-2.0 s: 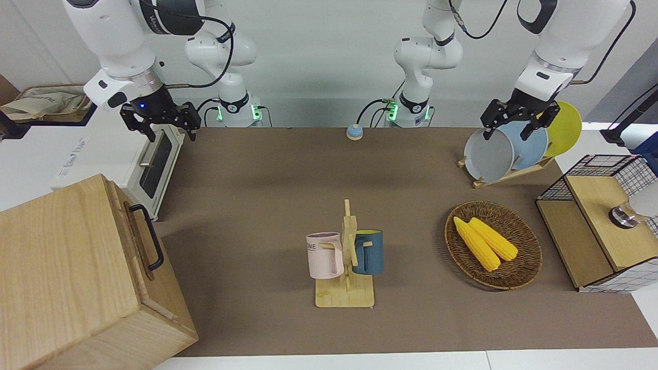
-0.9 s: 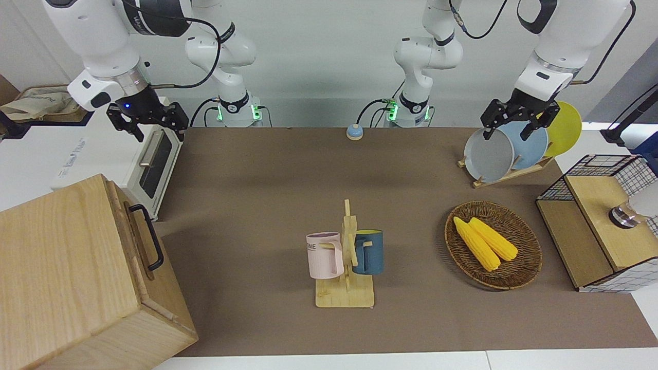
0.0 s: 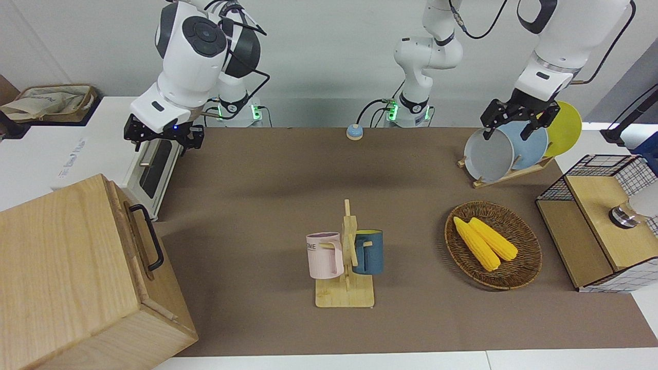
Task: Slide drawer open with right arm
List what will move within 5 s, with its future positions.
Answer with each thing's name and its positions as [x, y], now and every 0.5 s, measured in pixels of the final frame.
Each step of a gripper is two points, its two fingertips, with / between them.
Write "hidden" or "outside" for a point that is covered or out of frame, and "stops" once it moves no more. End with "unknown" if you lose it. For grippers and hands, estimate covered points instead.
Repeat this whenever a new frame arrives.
wooden drawer with black handle: [86, 274] [86, 274] [86, 274] [86, 274] [86, 274] [86, 274] [86, 274] [86, 274] [86, 274] [110, 264] [146, 248]
left gripper: [137, 150]/[183, 154] [133, 165]/[176, 174] [143, 185]/[177, 199] [150, 203]/[177, 217] [144, 208]/[168, 223] [137, 212]/[159, 230] [134, 215]/[153, 233] [145, 227]/[150, 232] [145, 227]/[149, 232] [169, 216]/[173, 221] [208, 197]/[212, 203]

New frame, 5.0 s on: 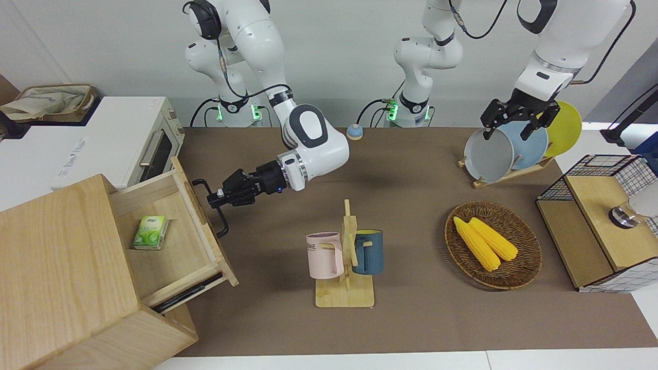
wooden drawer with black handle: [146, 248] [160, 242] [179, 233] [184, 231] [191, 227] stops
small green packet: [150, 232] [165, 226] [185, 217] [190, 215] [198, 211] stops
left gripper: [208, 197]/[212, 203] [221, 192]/[225, 198] [241, 183]/[245, 190] [246, 181]/[250, 188] [253, 177]/[257, 185] [261, 173]/[265, 182] [267, 167]/[273, 182] [270, 162]/[278, 182] [272, 156]/[285, 175] [266, 146]/[285, 164] [219, 115]/[257, 123]

